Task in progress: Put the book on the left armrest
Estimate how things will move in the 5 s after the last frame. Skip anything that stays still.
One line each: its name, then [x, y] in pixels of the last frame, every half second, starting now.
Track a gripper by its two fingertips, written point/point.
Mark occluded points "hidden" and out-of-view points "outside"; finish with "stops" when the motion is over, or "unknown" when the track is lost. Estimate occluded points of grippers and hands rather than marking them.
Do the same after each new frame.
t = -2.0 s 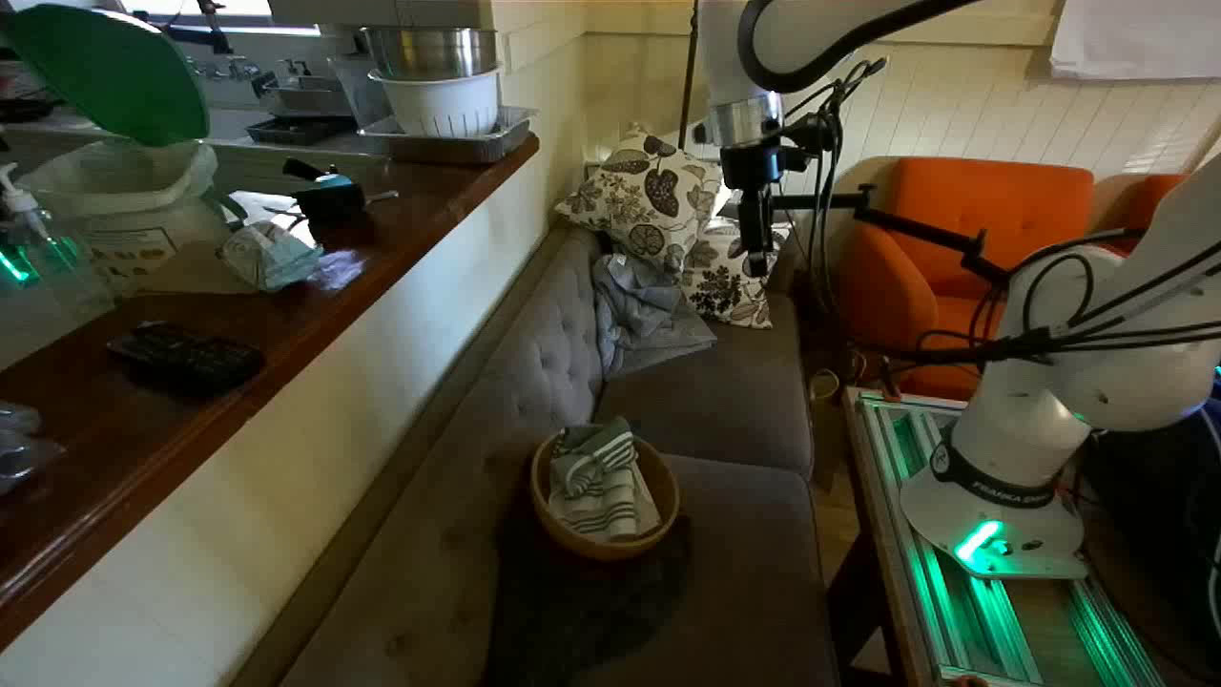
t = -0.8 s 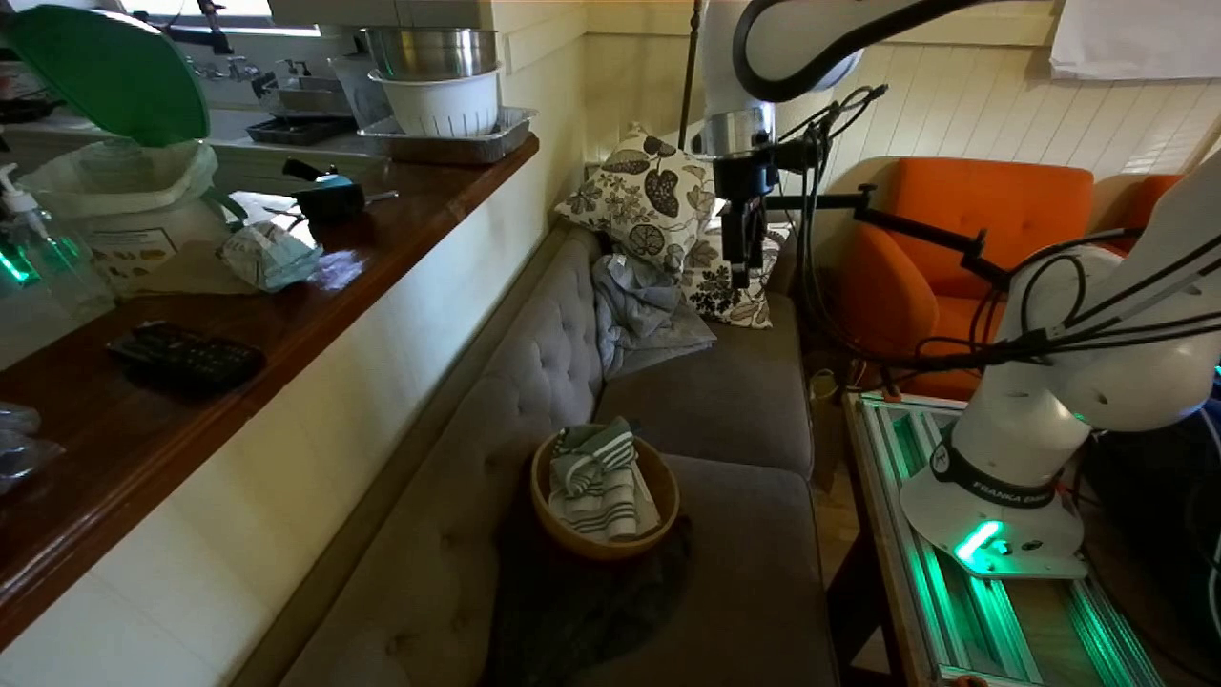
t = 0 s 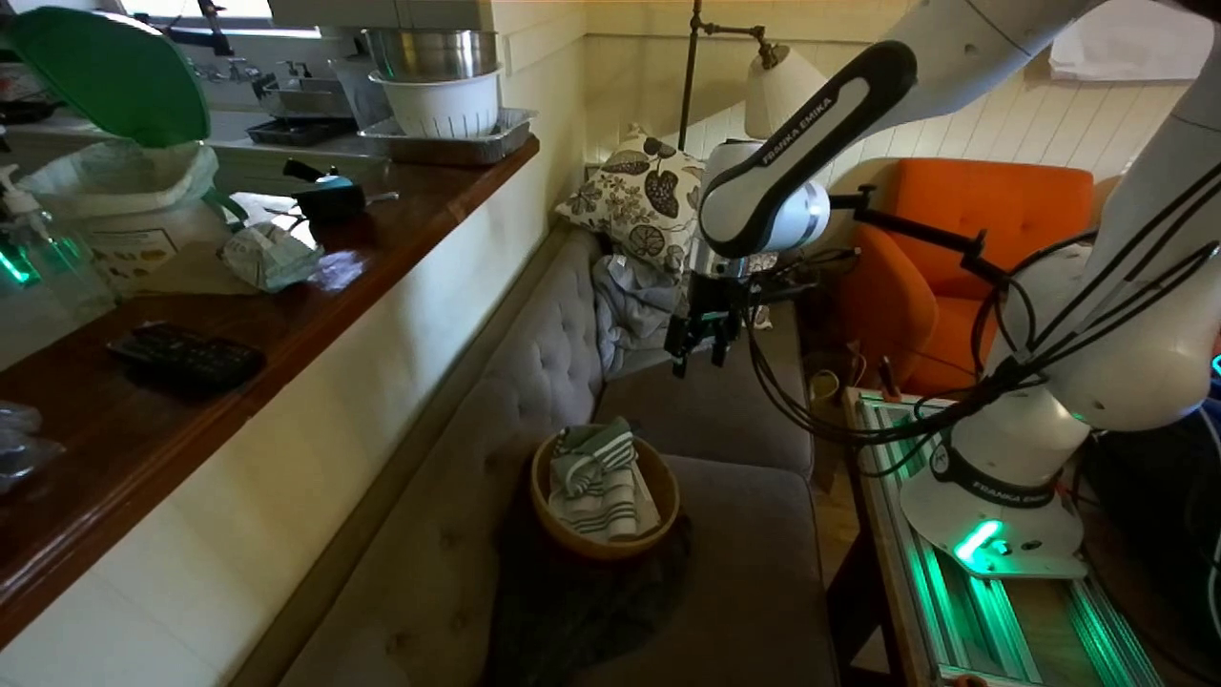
gripper: [716, 363]/[680, 374] [713, 367]/[676, 375] [712, 420]/[670, 421] [688, 469]/[649, 476] [680, 470]/[642, 477] [676, 465]/[639, 473] [677, 472]/[643, 480] [663, 485]/[630, 492] [649, 489]/[632, 492] [650, 487]/[629, 491] [639, 488]/[629, 489]

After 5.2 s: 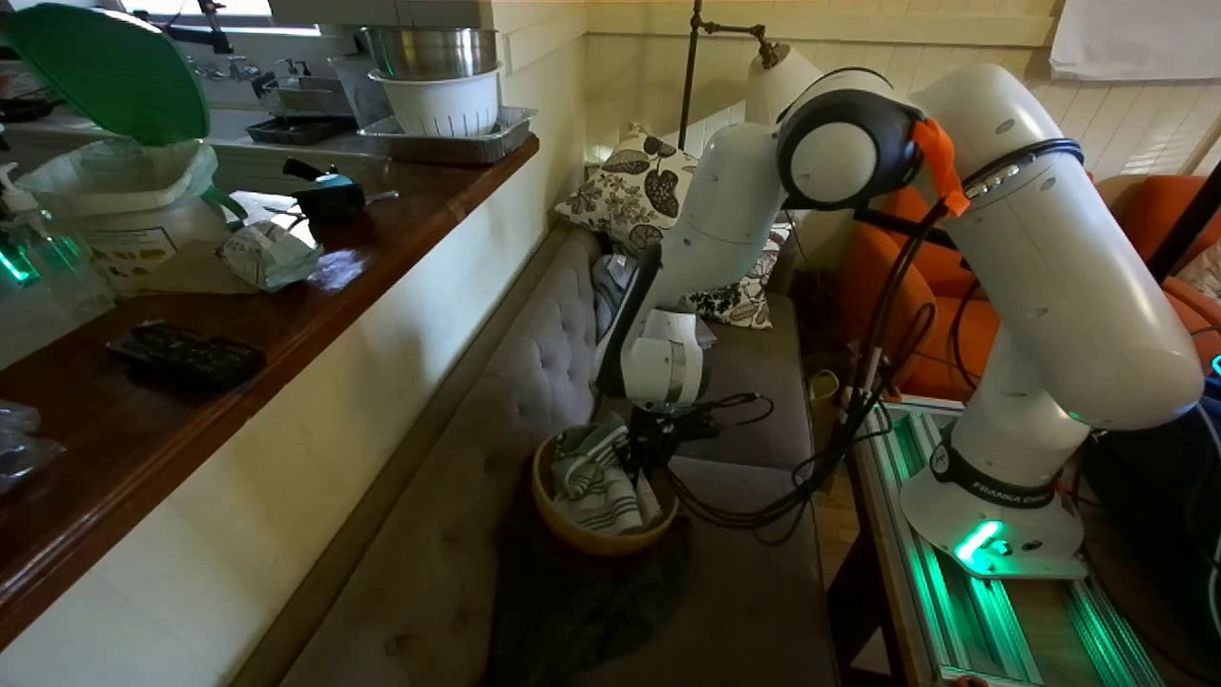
illustrated paperback book: [612, 490] [628, 486] [644, 482] [656, 494] [660, 538] [664, 583] [653, 645] hidden hidden hidden hidden
gripper: [645, 482]/[634, 484] [670, 456]/[659, 458] [683, 448]/[674, 452] [676, 481]/[671, 489] [688, 550]/[688, 562] [685, 555]/[684, 568] [680, 607]/[681, 619] outside outside outside outside

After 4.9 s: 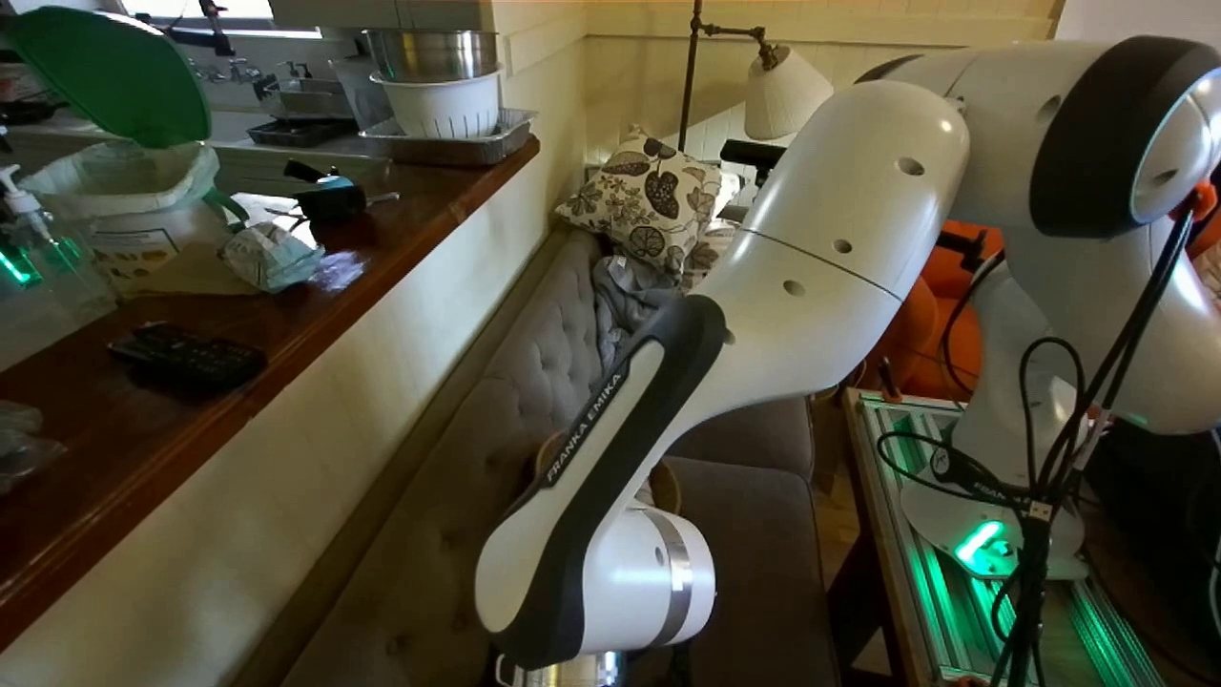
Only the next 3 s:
gripper: outside outside outside outside outside outside [453, 639]/outside

